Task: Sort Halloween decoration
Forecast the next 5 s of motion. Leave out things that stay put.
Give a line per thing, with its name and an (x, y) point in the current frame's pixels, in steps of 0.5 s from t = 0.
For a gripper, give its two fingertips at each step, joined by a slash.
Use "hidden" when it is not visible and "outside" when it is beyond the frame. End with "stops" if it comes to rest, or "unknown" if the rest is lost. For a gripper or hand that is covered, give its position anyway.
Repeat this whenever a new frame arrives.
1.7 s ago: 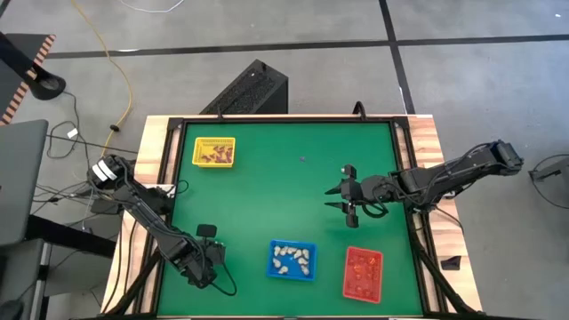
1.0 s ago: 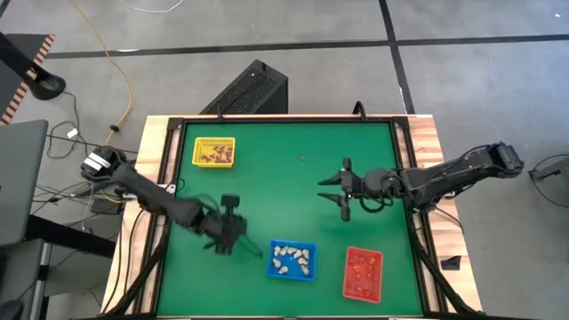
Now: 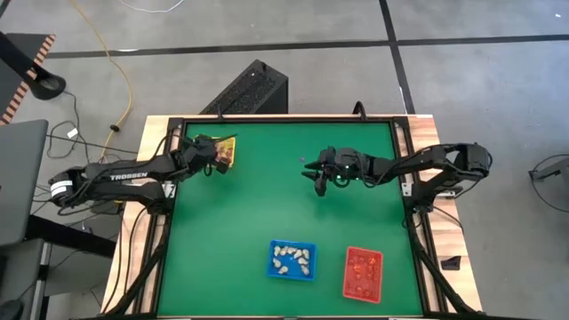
robot's left gripper: (217, 147)/(217, 147) (215, 143)/(222, 146) (227, 148)/(233, 153) (229, 147)/(235, 153) (230, 148)/(235, 154) stops
robot's right gripper: (302, 173)/(305, 167) (320, 167)/(325, 162) (348, 166)/(355, 164) (346, 166)/(354, 164) (345, 173)/(353, 170) (347, 173)/(355, 170) (348, 172)/(356, 170) (346, 173)/(353, 170) (338, 183)/(343, 180) (346, 252)/(349, 249) (359, 275)/(363, 272)

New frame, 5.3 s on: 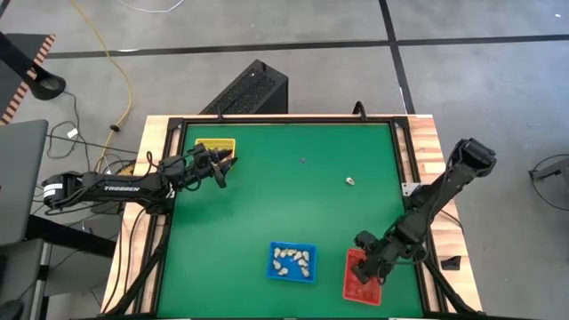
robot's left gripper: (233, 151)/(237, 158) (235, 152)/(238, 159) (235, 152)/(238, 160) (235, 152)/(238, 160) (234, 152)/(237, 160) (233, 151)/(236, 159) (228, 149)/(230, 157) (221, 149)/(223, 158) (218, 151)/(219, 160) (235, 159)/(236, 168) (303, 183)/(302, 193)
robot's right gripper: (359, 277)/(366, 271) (327, 222)/(332, 215) (304, 164)/(311, 158) (298, 160)/(305, 154) (299, 162)/(300, 161) (282, 162)/(282, 162) (240, 150)/(240, 150) (218, 147)/(219, 146) (226, 150)/(230, 144) (299, 146)/(303, 139) (354, 183)/(359, 177)

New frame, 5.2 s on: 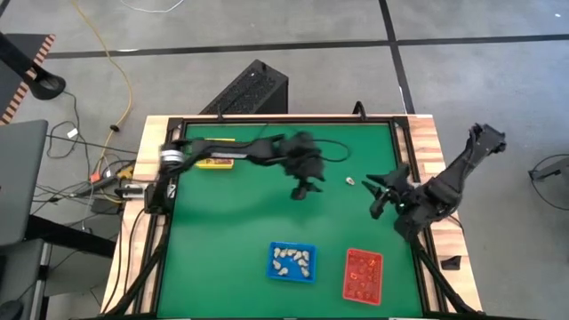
small white skull decoration: (349, 180) (349, 180) (349, 180) (349, 180) (349, 180) hidden (335, 186) hidden hidden hidden (297, 265)
robot's left gripper: (323, 181)/(320, 190) (351, 175)/(348, 185) (339, 150)/(338, 160) (286, 112)/(288, 122) (250, 125)/(252, 136) (233, 148)/(235, 158) (217, 150)/(219, 161) (217, 153)/(218, 164) stops
robot's right gripper: (362, 183)/(366, 177) (367, 185)/(371, 179) (368, 184)/(373, 179) (350, 186)/(354, 181) (347, 186)/(354, 177) (346, 184)/(351, 178) (334, 190)/(336, 187) (300, 241)/(300, 235) (290, 257)/(291, 250) (294, 254)/(294, 244) (312, 223)/(311, 215)

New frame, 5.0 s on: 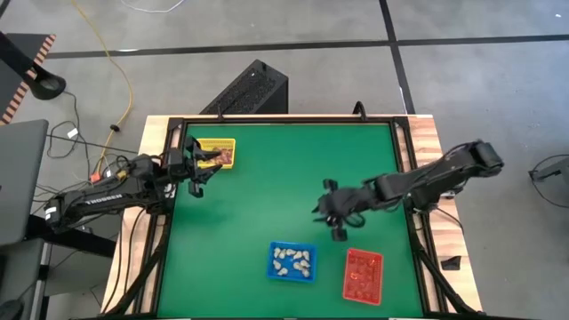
robot's left gripper: (221, 154)/(221, 165) (233, 161)/(234, 170) (232, 173)/(232, 183) (222, 171)/(223, 181) stops
robot's right gripper: (312, 223)/(311, 215) (332, 187)/(332, 180) (343, 179)/(343, 173) (349, 175)/(350, 169) (353, 171)/(355, 165) stops

